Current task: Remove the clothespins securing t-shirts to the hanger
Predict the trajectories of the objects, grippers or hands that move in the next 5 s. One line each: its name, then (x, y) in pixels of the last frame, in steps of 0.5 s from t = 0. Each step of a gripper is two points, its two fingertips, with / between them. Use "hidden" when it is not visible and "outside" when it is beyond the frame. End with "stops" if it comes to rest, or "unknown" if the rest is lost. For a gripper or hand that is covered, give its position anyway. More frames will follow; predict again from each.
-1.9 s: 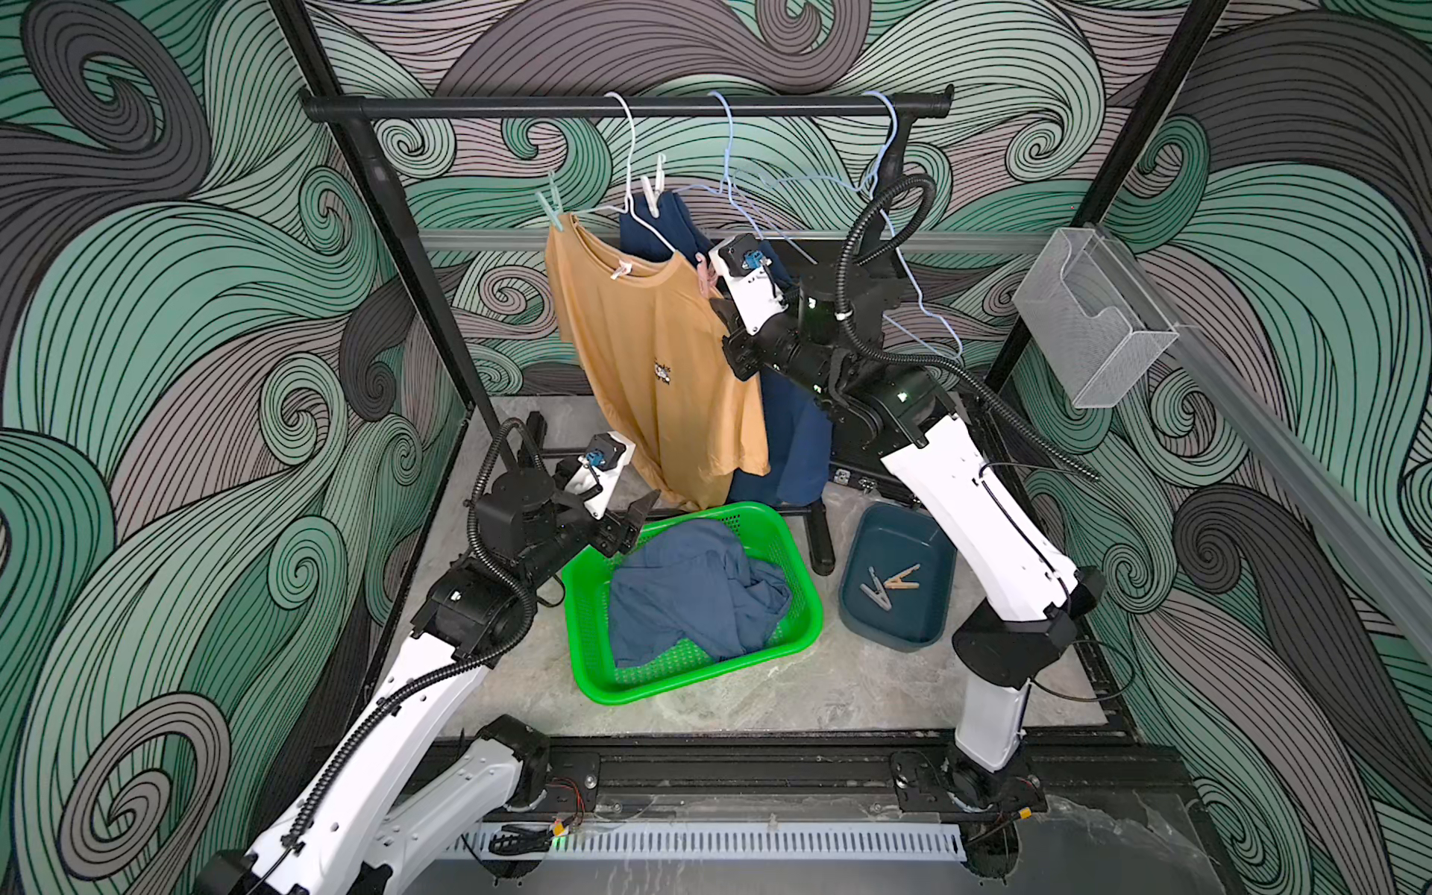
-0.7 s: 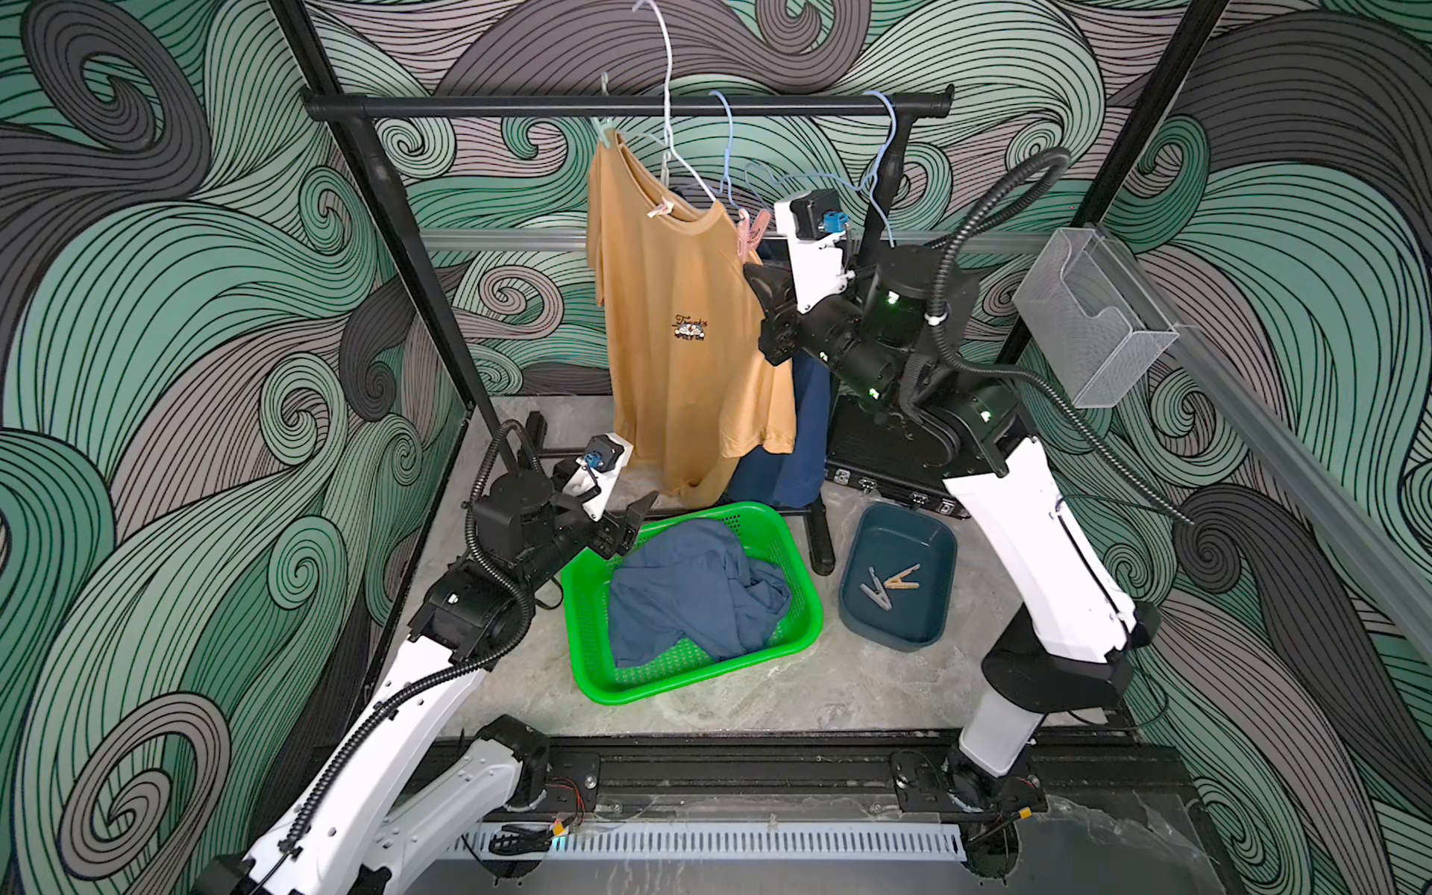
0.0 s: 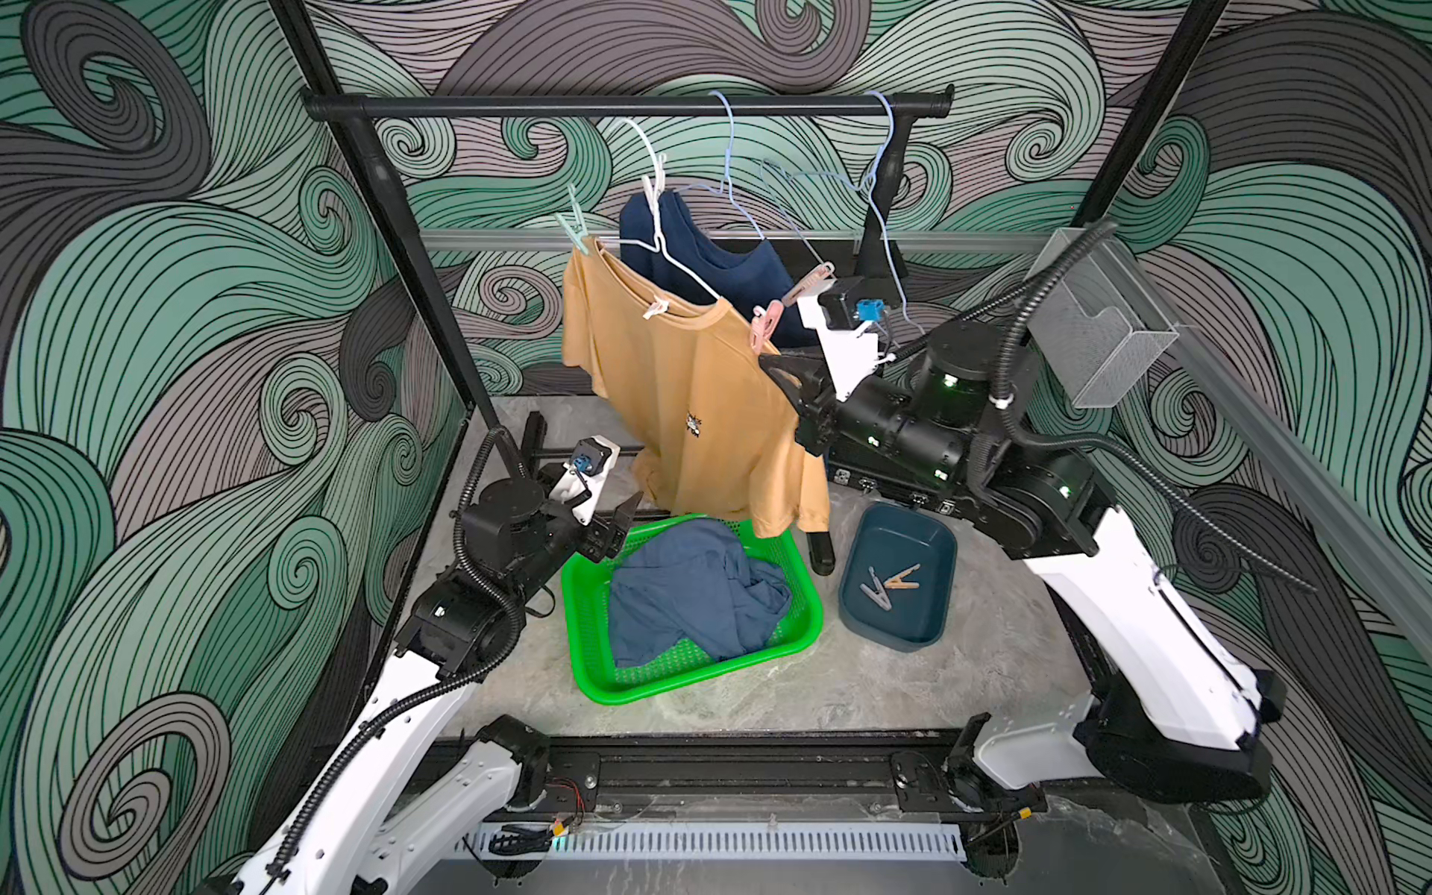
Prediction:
tan t-shirt: (698, 398) (709, 368) (716, 391) (720, 437) (739, 492) (737, 531) (738, 560) (738, 570) (737, 580) (716, 579) (709, 577)
white wire hanger: (662, 255) (714, 213) (727, 231) (723, 282) (729, 368) (709, 424) (697, 467) (700, 473) (701, 480) (673, 490) (667, 492)
pink clothespin: (765, 327) (849, 312) (864, 331) (850, 371) (840, 433) (813, 464) (803, 494) (811, 500) (816, 505) (778, 501) (767, 501)
mint green clothespin: (573, 230) (574, 152) (582, 163) (592, 222) (619, 318) (609, 396) (592, 451) (588, 457) (584, 463) hidden hidden
robot's left gripper: (589, 464)/(638, 493) (579, 469)/(630, 496) (577, 477)/(627, 504) (572, 481)/(623, 509) (565, 492)/(616, 520) (575, 493)/(624, 525) (594, 472)/(638, 516) (605, 464)/(646, 514) (610, 463)/(650, 515) (645, 468)/(675, 512) (658, 473)/(679, 504)
robot's right gripper: (763, 358)/(765, 356) (842, 349)/(844, 347) (924, 287)/(926, 284) (852, 387)/(854, 384) (836, 458)/(837, 456) (804, 497)/(805, 495) (810, 523)/(810, 521) (846, 515)/(847, 513) (819, 532)/(819, 530) (780, 526)/(781, 524) (771, 522)/(771, 520)

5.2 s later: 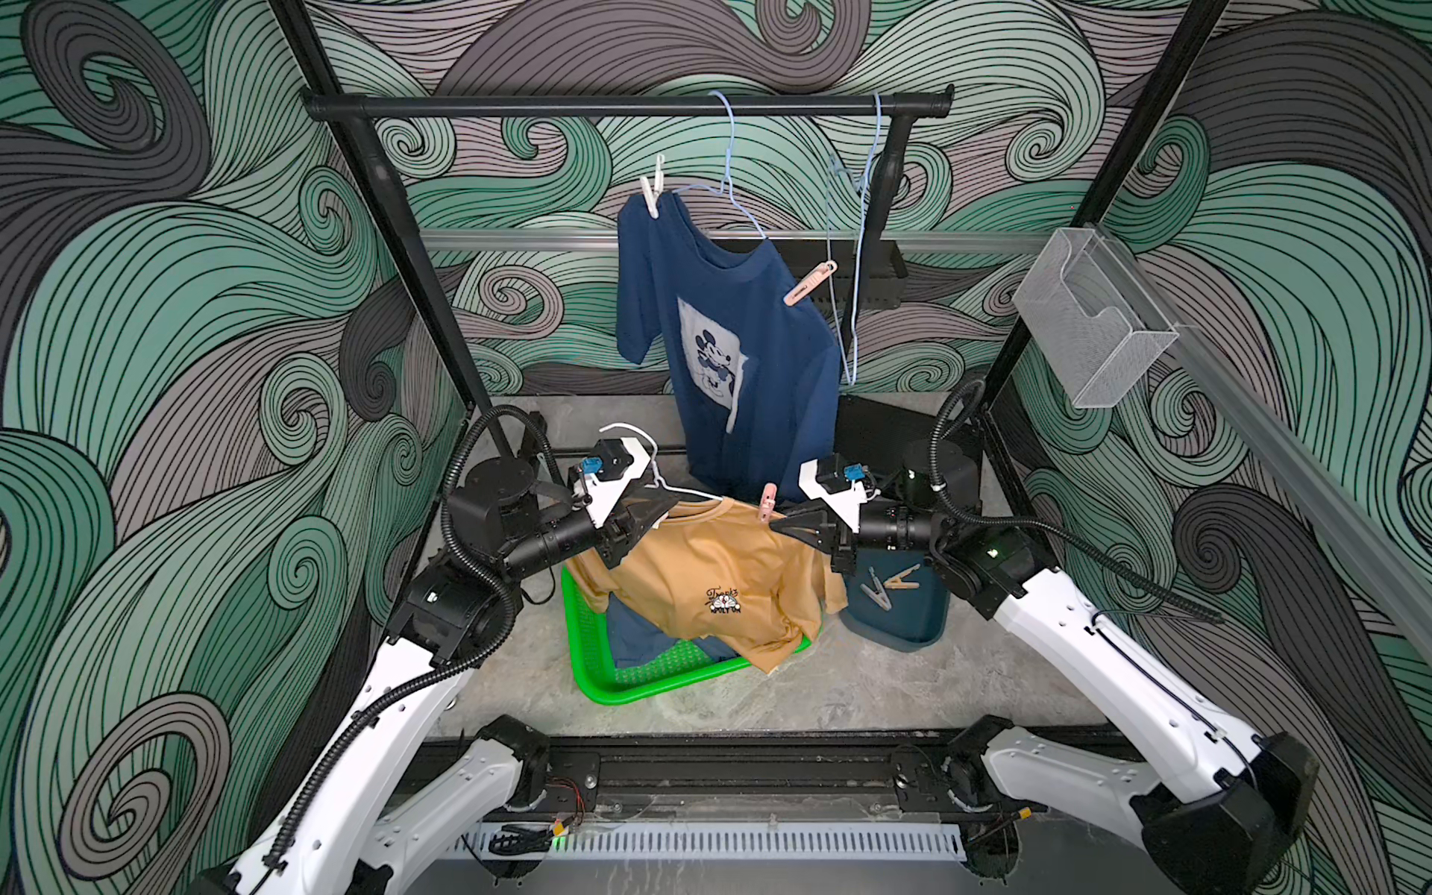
pink clothespin: (767, 501) (765, 505) (761, 510) (759, 512) (758, 514) (757, 517) (759, 518) (771, 514) (830, 519) (883, 543) (900, 556)
robot's right gripper: (770, 524)/(771, 522) (769, 533)/(770, 530) (773, 560)/(785, 505) (759, 557)/(772, 501) (749, 538)/(759, 501) (748, 530)/(756, 503) (750, 523)/(754, 508) (763, 510)/(768, 498) (819, 518)/(830, 502) (878, 539)/(897, 532) (902, 553)/(922, 556)

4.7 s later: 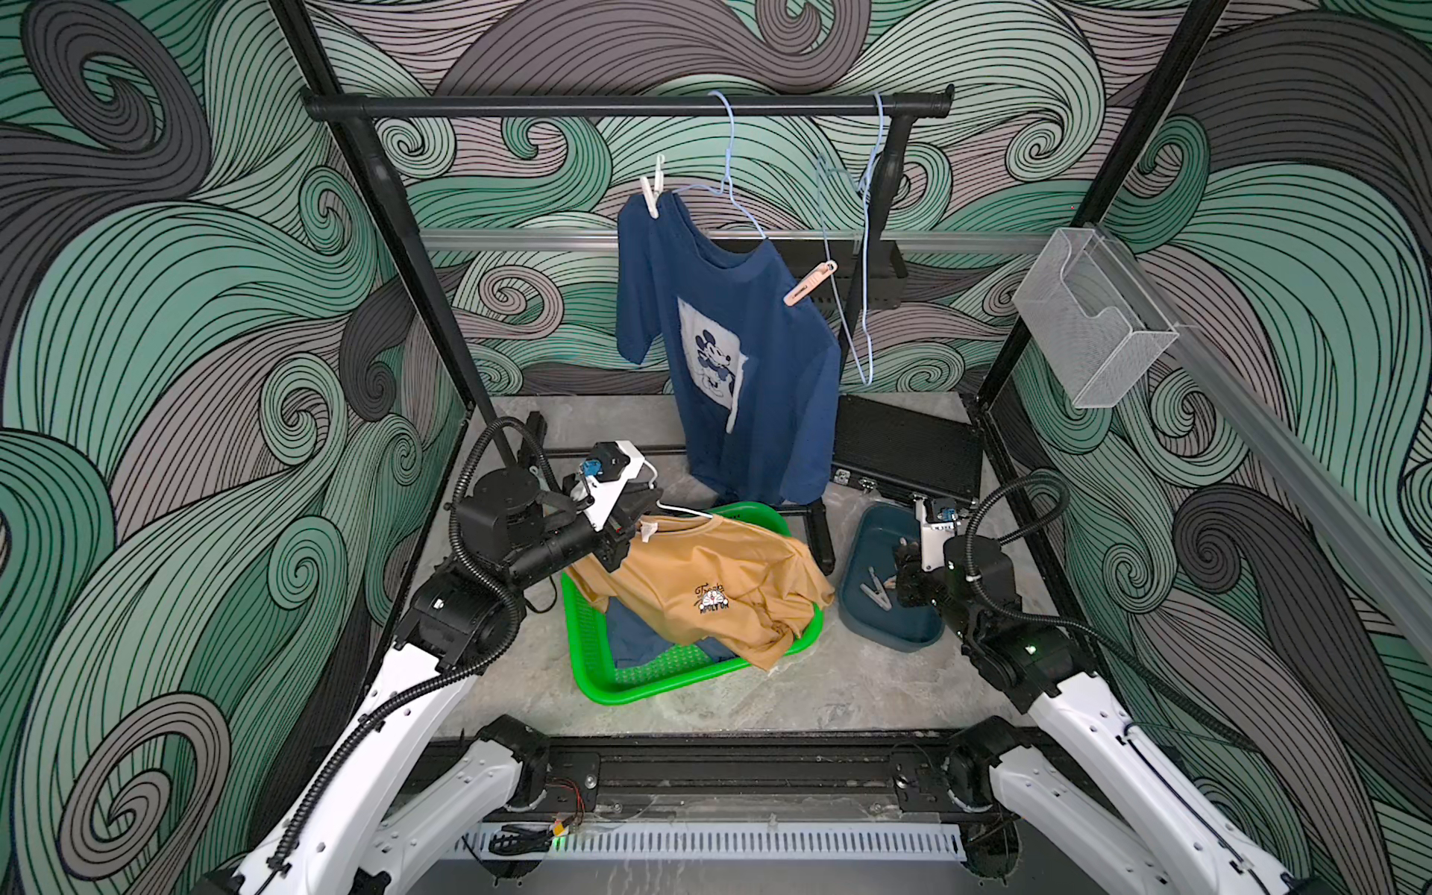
white wire hanger: (660, 508) (660, 510) (660, 510) (662, 512) (663, 514) (664, 516) (665, 519) (661, 517) (664, 520) (675, 522) (719, 514)
robot's left gripper: (655, 487)/(658, 490) (656, 489)/(659, 492) (655, 489)/(658, 492) (656, 490)/(659, 493) (660, 495)/(662, 498) (659, 497)/(662, 500) (659, 500)/(662, 503) (659, 500)/(662, 503) (653, 493)/(666, 509) (616, 481)/(652, 515) (598, 490)/(639, 524)
robot's right gripper: (894, 548)/(914, 546) (894, 556)/(917, 561) (891, 559)/(914, 565) (913, 516)/(946, 509) (792, 549)/(807, 516) (679, 514)/(694, 483) (646, 503)/(654, 487) (643, 497)/(647, 489) (647, 491)/(648, 490) (660, 484)/(661, 482) (726, 478)/(727, 477)

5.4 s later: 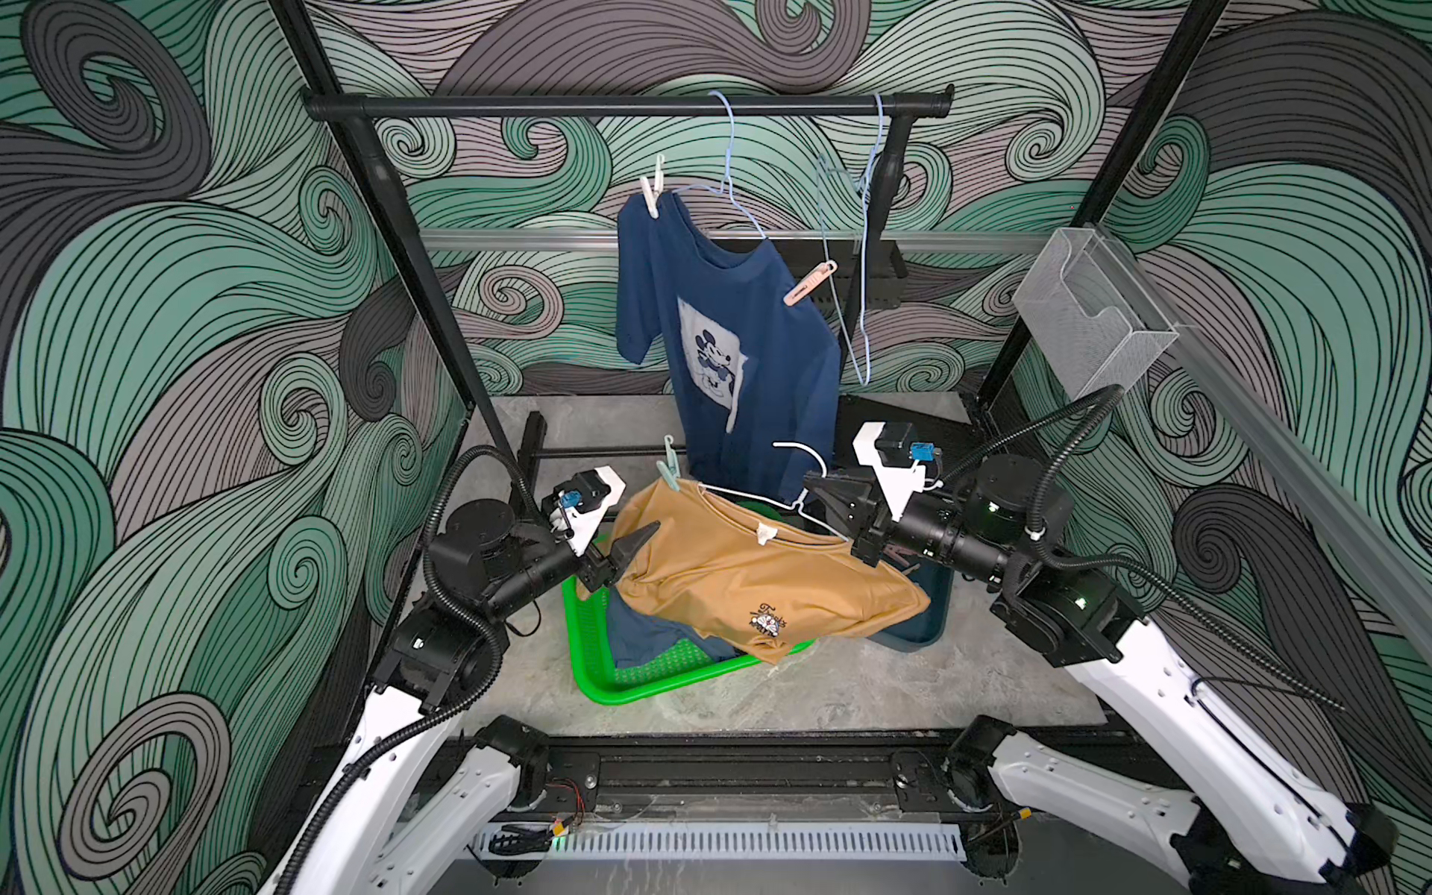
white wire hanger: (781, 508) (810, 519) (812, 513) (803, 507) (786, 498) (778, 493) (776, 495) stops
mint green clothespin: (669, 472) (696, 468) (702, 464) (689, 459) (669, 459) (660, 459) (656, 458) (660, 454) (660, 452) (660, 447) (656, 425)
robot's left gripper: (621, 483)/(656, 523) (664, 466)/(686, 509) (679, 431)/(690, 472) (670, 419)/(667, 460) (669, 433)/(664, 474) (668, 438)/(664, 469) (668, 436)/(664, 469) (668, 437)/(664, 466) (667, 443)/(665, 459) (667, 439)/(665, 454) (664, 416)/(662, 430)
robot's right gripper: (805, 478)/(806, 476) (838, 494)/(839, 492) (837, 489)/(838, 487) (828, 479)/(829, 478) (811, 466)/(811, 465) (802, 461)/(803, 460) (801, 462)/(802, 461) (799, 466)/(799, 465) stops

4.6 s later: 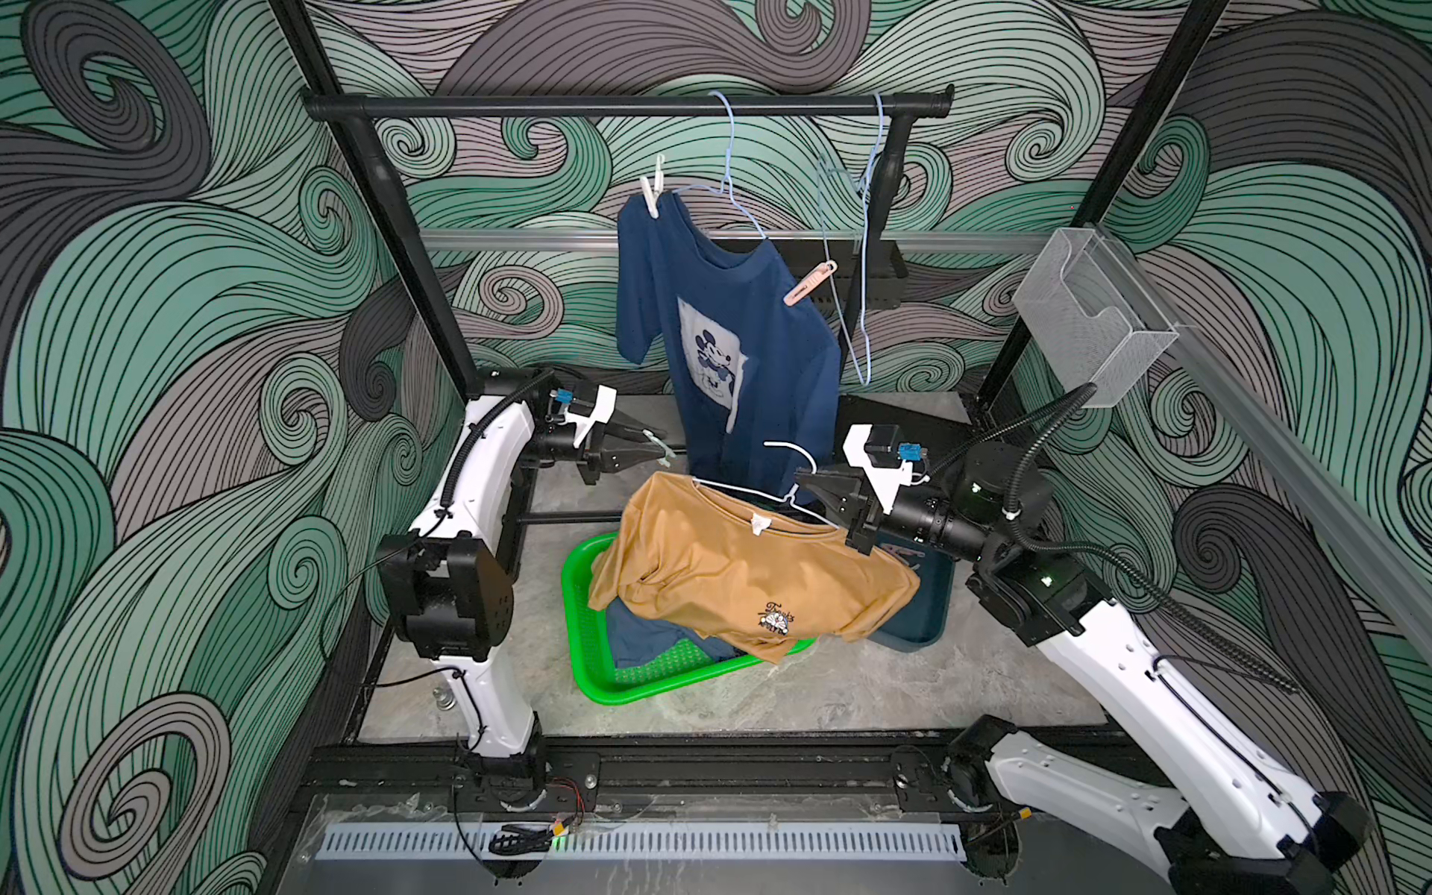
tan t-shirt: (747, 568) (738, 577) (712, 606) stops
white wire hanger: (774, 503) (759, 519) (714, 572) (712, 565) (716, 559) stops
robot's right gripper: (796, 474)/(796, 473) (774, 482)/(775, 481) (702, 544)/(703, 542) (689, 554)/(697, 536) (708, 566)/(732, 532) (741, 558)/(774, 518) (691, 547)/(718, 493) (647, 522)/(666, 481) (646, 492)/(665, 460) (646, 487)/(658, 467) (646, 483)/(655, 468)

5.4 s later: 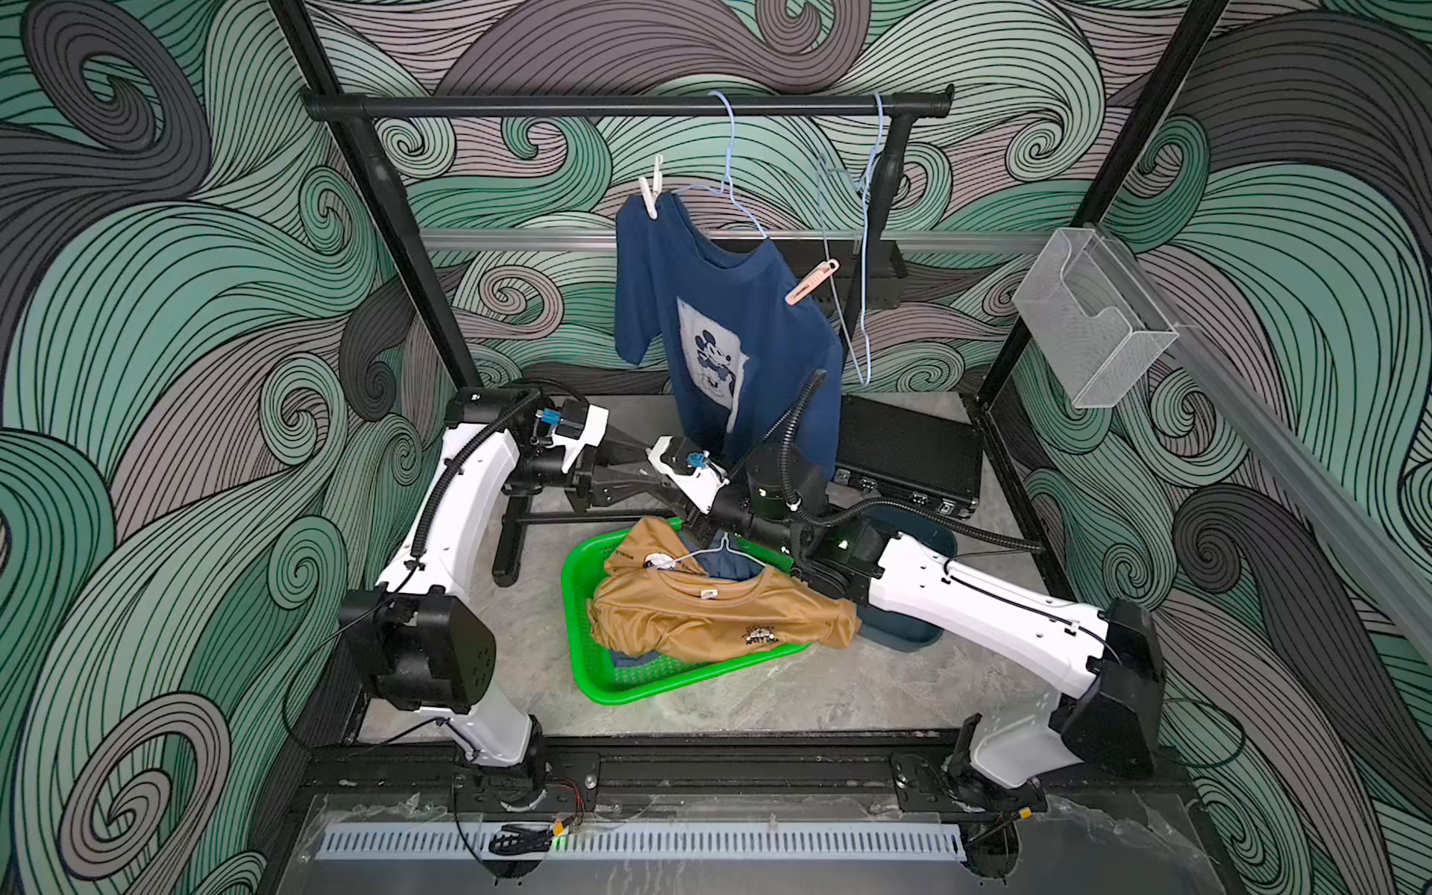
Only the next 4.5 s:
mint green clothespin: (656, 470) (701, 495) (765, 526) (841, 561) (892, 584) stops
robot's left gripper: (664, 455)/(661, 483) (664, 431)/(656, 501) (626, 399)/(628, 476) (598, 390)/(605, 449) (601, 409)/(607, 458) (601, 417)/(607, 465) (600, 415)/(606, 465) (582, 399)/(593, 463) (493, 362)/(527, 432) (482, 435)/(512, 472)
robot's right gripper: (647, 483)/(655, 470) (679, 489)/(687, 476) (769, 536)/(779, 524) (883, 540)/(896, 537) (902, 569)/(914, 571) (888, 580)/(903, 584) (882, 583)/(900, 588) (880, 544)/(925, 551) (872, 549)/(927, 554) (861, 545)/(915, 545)

